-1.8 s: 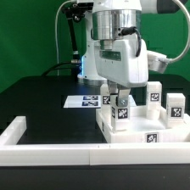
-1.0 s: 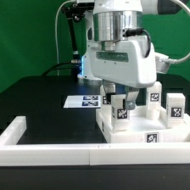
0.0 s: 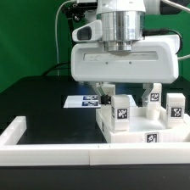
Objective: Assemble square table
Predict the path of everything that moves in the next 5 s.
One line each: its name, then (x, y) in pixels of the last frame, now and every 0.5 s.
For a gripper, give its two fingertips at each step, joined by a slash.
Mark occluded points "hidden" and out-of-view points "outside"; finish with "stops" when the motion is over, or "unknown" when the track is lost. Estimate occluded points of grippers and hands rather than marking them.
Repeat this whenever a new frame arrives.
gripper: (107, 104)/(139, 106) (105, 106)/(139, 106) (106, 106)/(131, 106) (111, 106)/(126, 106) (113, 106)/(128, 107) (115, 105)/(126, 108) (117, 105)/(123, 108) (113, 104)/(128, 109) (107, 104)/(134, 108) (103, 105)/(136, 107) (102, 106)/(135, 106)

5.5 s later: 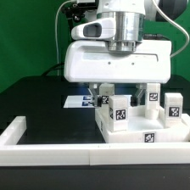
gripper: (100, 106)/(132, 106) (109, 106)/(123, 106) (108, 106)/(124, 107) (114, 105)/(127, 107) (116, 106)/(125, 108) (118, 106)/(122, 108) (112, 105)/(125, 110) (108, 106)/(131, 111) (105, 107)/(136, 110) (102, 106)/(135, 108) (103, 106)/(137, 108)

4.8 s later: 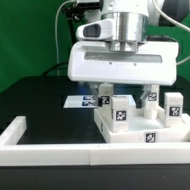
white square tabletop: (143, 126) (143, 126) (143, 126) (143, 126) (144, 126) (144, 126) (146, 126) (148, 127) stops
gripper: (102, 106)/(136, 108) (108, 106)/(136, 108) (114, 106)/(129, 107) (114, 106)/(129, 107) (113, 107)/(127, 108) (113, 107)/(124, 108) (117, 106)/(122, 107) (119, 105)/(122, 108) (113, 104)/(125, 108) (103, 104)/(129, 107) (104, 104)/(136, 107)

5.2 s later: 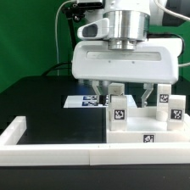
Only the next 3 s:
white table leg: (118, 114) (120, 113) (121, 113) (122, 113) (117, 113) (113, 113) (109, 113)
white square tabletop: (148, 127) (148, 127) (149, 127) (148, 127) (145, 127) (142, 128) (139, 129)
gripper: (105, 104)/(139, 107) (105, 104)/(138, 107) (110, 105)/(137, 107) (115, 104)/(131, 106) (114, 104)/(130, 106) (106, 103)/(120, 105) (100, 103)/(111, 106)

